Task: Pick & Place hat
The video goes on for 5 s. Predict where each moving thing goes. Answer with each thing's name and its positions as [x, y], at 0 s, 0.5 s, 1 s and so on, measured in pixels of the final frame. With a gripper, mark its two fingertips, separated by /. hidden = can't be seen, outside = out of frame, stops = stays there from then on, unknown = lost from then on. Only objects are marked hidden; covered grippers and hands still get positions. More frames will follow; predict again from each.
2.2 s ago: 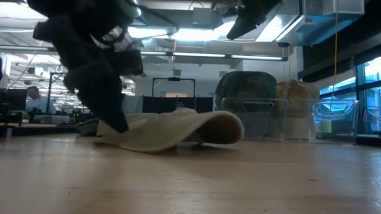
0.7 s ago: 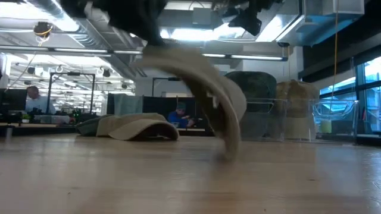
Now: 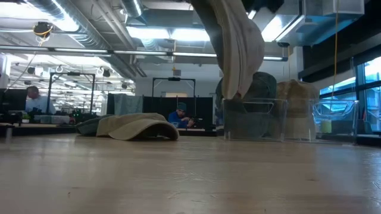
tan baseball cap: [231, 39] [231, 38] [231, 37] [231, 36] [228, 43] [232, 47] [261, 41] [291, 42] [307, 68] [302, 80] [296, 88]
robot's left gripper: outside outside outside outside outside outside [145, 3]/[141, 1] [148, 10]/[145, 8] [150, 16]/[148, 14] stops
robot's right gripper: outside/[211, 10] outside/[211, 9] outside/[216, 32] [230, 1]/[222, 19] [226, 7]/[224, 12] [243, 2]/[242, 6] outside [290, 17]/[290, 18] [304, 46]/[305, 47] [298, 69]/[299, 69] [288, 63]/[289, 63]

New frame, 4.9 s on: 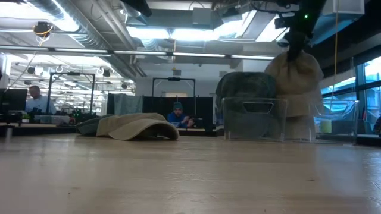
tan baseball cap: [295, 84] [300, 96] [299, 97] [299, 100] [300, 102] [300, 105] stops
robot's left gripper: [150, 16]/[148, 14] [150, 16]/[148, 14] [150, 16]/[148, 14] [150, 16]/[148, 13] [150, 15]/[147, 13] [150, 15]/[147, 13] [150, 15]/[147, 13] [148, 43]/[150, 41] [127, 90]/[133, 89] [124, 97]/[132, 96] [122, 105]/[130, 105]
robot's right gripper: [289, 61]/[290, 61] [294, 75]/[294, 74] [297, 73]/[297, 73] [296, 78]/[297, 78] [296, 79]/[297, 76] [294, 76]/[298, 71] [292, 73]/[295, 69] [263, 46]/[267, 48] [247, 41]/[251, 45] [246, 41]/[250, 45] [245, 39]/[249, 44]

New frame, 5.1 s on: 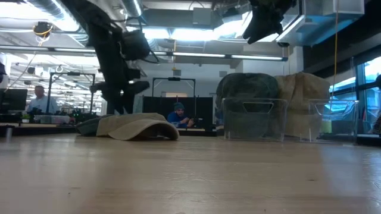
tan baseball cap: [138, 127] [138, 127] [138, 127] [153, 101] [162, 76] [168, 57] [191, 59] [199, 45] [206, 46] [210, 55] [240, 51]
robot's left gripper: [124, 113]/[131, 113] [120, 128]/[127, 129] [124, 126]/[124, 126] [144, 84]/[144, 84] [165, 26]/[165, 26] [174, 3]/[174, 3] outside outside outside outside outside
robot's right gripper: [244, 39]/[248, 44] [244, 39]/[248, 44] [244, 39]/[249, 44] [239, 28]/[241, 35] [208, 7]/[208, 16] outside outside outside/[208, 1] outside outside [242, 1]/[241, 2]

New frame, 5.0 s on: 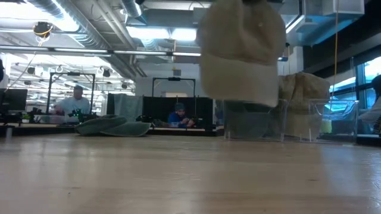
tan baseball cap: [240, 51] [286, 50] [317, 53] [315, 72] [308, 90] [306, 98] [306, 101] stops
robot's left gripper: outside outside [173, 8]/[176, 0] [174, 15]/[176, 8] [174, 14]/[176, 7] [174, 14]/[176, 7] [174, 14]/[176, 7] [173, 15]/[176, 8] [144, 62]/[150, 60] [108, 99]/[116, 99] [97, 113]/[104, 114]
robot's right gripper: [242, 1]/[241, 2] [282, 10]/[282, 11] [305, 22]/[305, 22] [302, 42]/[302, 42] [303, 66]/[303, 65] [296, 69]/[296, 68] [300, 70]/[301, 65] [305, 60]/[307, 53] [271, 42]/[276, 43] [264, 47]/[267, 50] [261, 44]/[264, 48]

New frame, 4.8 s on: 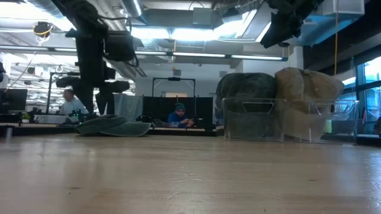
dark green baseball cap: [113, 126] [111, 127] [114, 125] [125, 119] [136, 113] [170, 72] [183, 52] [190, 46] [188, 46] [200, 62] [226, 53]
robot's left gripper: [95, 112]/[103, 113] [97, 121]/[104, 122] [92, 136]/[98, 138] [97, 132]/[97, 132] [117, 92]/[117, 92] [154, 29]/[154, 29] [164, 6]/[164, 6] outside [169, 1]/[169, 1] [170, 0]/[168, 1] outside
robot's right gripper: [261, 45]/[264, 48] [261, 44]/[264, 48] [261, 44]/[264, 48] [260, 44]/[263, 47] [253, 30]/[254, 36] [236, 26]/[235, 37] [211, 15]/[207, 29] [205, 20]/[201, 34] [206, 22]/[205, 25] [206, 23]/[206, 25] [224, 9]/[223, 11]

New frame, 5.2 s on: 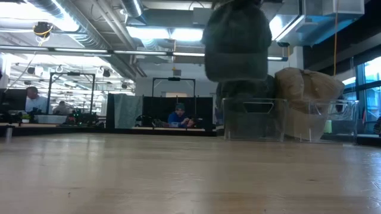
dark green baseball cap: [237, 40] [246, 64] [246, 82] [245, 92] [245, 93] [246, 95] [247, 102] stops
robot's left gripper: outside outside [139, 6]/[136, 3] [139, 6]/[136, 3] [139, 6]/[137, 3] [140, 7]/[137, 4] [140, 7]/[137, 4] [140, 7]/[137, 5] outside [121, 17]/[119, 8] [115, 39]/[115, 31]
robot's right gripper: [234, 8]/[234, 9] [242, 30]/[242, 30] [239, 53]/[239, 53] [239, 68]/[240, 68] [236, 61]/[237, 60] [243, 69]/[243, 69] [245, 71]/[246, 70] [239, 47]/[243, 48] outside outside outside/[315, 17]

